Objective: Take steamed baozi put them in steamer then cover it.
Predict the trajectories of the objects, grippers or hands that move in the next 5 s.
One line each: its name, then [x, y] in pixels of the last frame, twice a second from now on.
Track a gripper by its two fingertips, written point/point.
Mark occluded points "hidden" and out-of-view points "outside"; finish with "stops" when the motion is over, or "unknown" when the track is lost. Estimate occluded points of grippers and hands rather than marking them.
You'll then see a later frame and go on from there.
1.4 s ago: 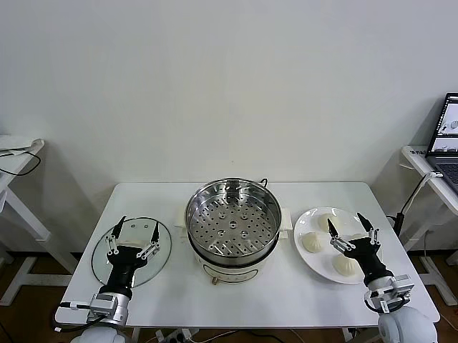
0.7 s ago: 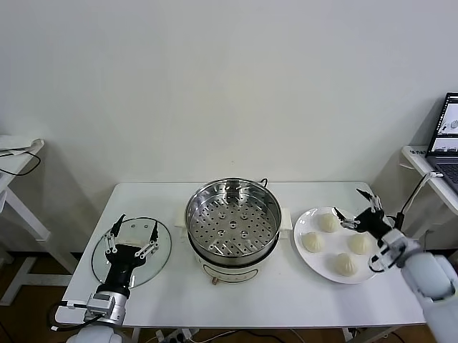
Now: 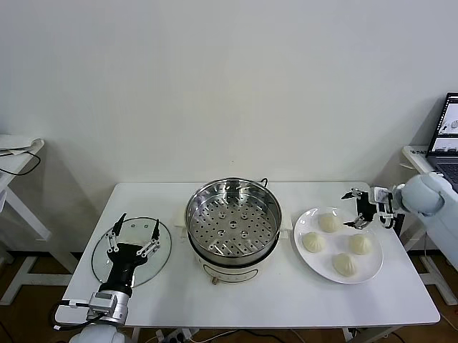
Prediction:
white baozi: [328, 222] [328, 222] [328, 222] [328, 222] [328, 221] [331, 198] [294, 183] [255, 184] [241, 192] [233, 198] [232, 201]
robot's left gripper: [123, 212]/[158, 218] [124, 214]/[158, 219] [122, 215]/[156, 220] [122, 214]/[156, 219] [121, 214]/[155, 219] [120, 213]/[156, 218] [112, 212]/[148, 218] [101, 212]/[137, 217] [91, 213]/[128, 217] stops
robot's right gripper: [347, 202]/[350, 227] [342, 207]/[347, 230] [332, 209]/[338, 231] [332, 213]/[336, 230] [332, 210]/[337, 227] [322, 181]/[333, 198] [279, 176]/[299, 188] [241, 180]/[263, 184] [226, 190]/[247, 191] [227, 195]/[246, 197] [224, 197]/[249, 201]

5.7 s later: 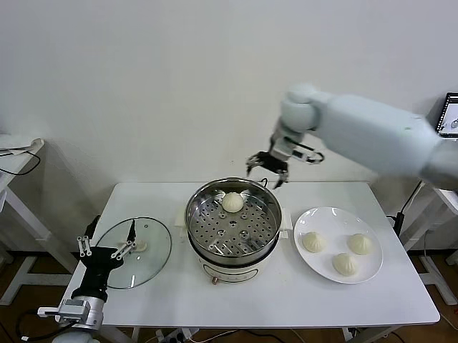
white baozi: [313, 242] [313, 242] [313, 242] [313, 242] [313, 242] [312, 242] [319, 235] [325, 221] [303, 199] [255, 199] [219, 209]
robot's left gripper: [97, 214]/[134, 219] [105, 215]/[141, 219] [107, 216]/[143, 220] [108, 217]/[144, 221] [108, 217]/[144, 222] [109, 217]/[144, 222] [111, 216]/[146, 221] [110, 214]/[146, 219] [106, 210]/[143, 215] [93, 208]/[132, 213] [77, 209]/[118, 213]
robot's right gripper: [267, 175]/[292, 191] [314, 200]/[328, 224] [321, 216]/[330, 240] [317, 225]/[324, 249] [314, 228]/[321, 252] [313, 232]/[318, 249] [321, 229]/[326, 245] [330, 206]/[334, 224] [298, 188]/[303, 207] [248, 189]/[252, 208] [218, 203]/[222, 221]

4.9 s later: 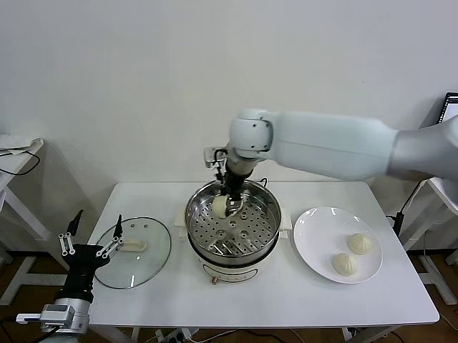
white baozi: [223, 207] [207, 221] stops
white baozi: [345, 264] [345, 264] [345, 264] [345, 264] [345, 264] [345, 264] [345, 264] [345, 263] [346, 256] [340, 228] [311, 193]
robot's left gripper: [79, 209]/[119, 213] [76, 210]/[117, 214] [79, 211]/[119, 215] [87, 211]/[127, 216] [95, 211]/[134, 216] [100, 211]/[139, 217] [101, 212]/[139, 218] [101, 212]/[139, 217] [101, 212]/[139, 217] [103, 210]/[142, 216] [96, 209]/[136, 215]
robot's right gripper: [222, 200]/[226, 217] [209, 211]/[213, 228] [214, 202]/[219, 227] [277, 193]/[284, 219] [335, 224]/[344, 251] [350, 242]/[360, 268] [347, 248]/[356, 273] [344, 253]/[351, 272] [345, 250]/[352, 267] [341, 213]/[349, 231] [300, 176]/[316, 191]

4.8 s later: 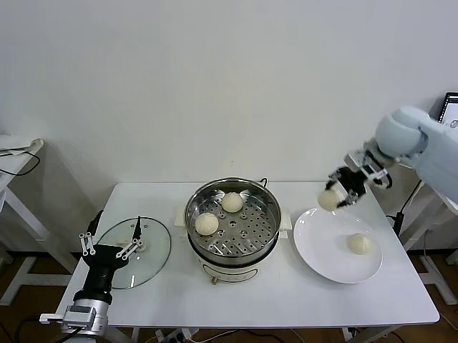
white baozi: [329, 199] [283, 184] [260, 200] [239, 219] [230, 242] stops
robot's left gripper: [99, 209]/[139, 215] [88, 206]/[130, 212] [77, 201]/[121, 207] [74, 199]/[119, 205] [73, 200]/[117, 206] [72, 200]/[116, 206] [74, 201]/[118, 206] [81, 201]/[125, 207] [91, 201]/[134, 208] [95, 202]/[137, 208] [98, 203]/[139, 210]
robot's right gripper: [322, 185]/[334, 201] [271, 176]/[290, 186] [241, 193]/[261, 194] [229, 221]/[249, 219] [221, 241]/[242, 239] [220, 245]/[242, 243] [224, 228]/[254, 229] [284, 199]/[310, 217] [344, 206]/[361, 230] [362, 220]/[374, 244] [363, 228]/[372, 252]

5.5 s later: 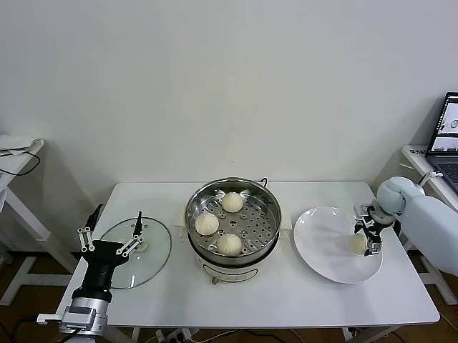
white baozi: [359, 244] [359, 244] [362, 235] [348, 215] [324, 200] [299, 207] [273, 213] [255, 219] [254, 221] stops
robot's left gripper: [98, 203]/[140, 210] [100, 203]/[141, 210] [102, 201]/[143, 208] [101, 199]/[143, 206] [97, 194]/[140, 202] [90, 193]/[134, 200] [82, 194]/[126, 200] [80, 196]/[124, 202] [80, 196]/[124, 202] [82, 197]/[126, 203] [87, 201]/[129, 206]
robot's right gripper: [359, 231]/[368, 254] [360, 235]/[366, 251] [363, 228]/[369, 245] [355, 203]/[361, 222] [319, 187]/[324, 207] [276, 191]/[281, 211] [256, 203]/[260, 221] [257, 210]/[260, 227] [255, 212]/[259, 229] [257, 203]/[262, 227] [272, 182]/[274, 208]

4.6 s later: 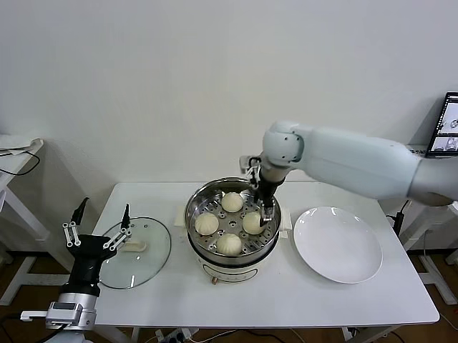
robot's left gripper: [83, 197]/[126, 203] [88, 202]/[129, 207] [87, 204]/[127, 208] [90, 204]/[129, 208] [98, 210]/[135, 215] [109, 224]/[136, 238] [120, 237]/[133, 253] [124, 237]/[132, 253] [122, 227]/[129, 242] [126, 219]/[133, 234] [129, 221]/[134, 231]
robot's right gripper: [259, 200]/[263, 225] [273, 178]/[274, 204] [304, 144]/[291, 169] [342, 140]/[314, 154] [357, 194]/[326, 196] [356, 220]/[325, 219] [353, 227]/[323, 225] [350, 230]/[320, 227] [347, 232]/[317, 230] stops

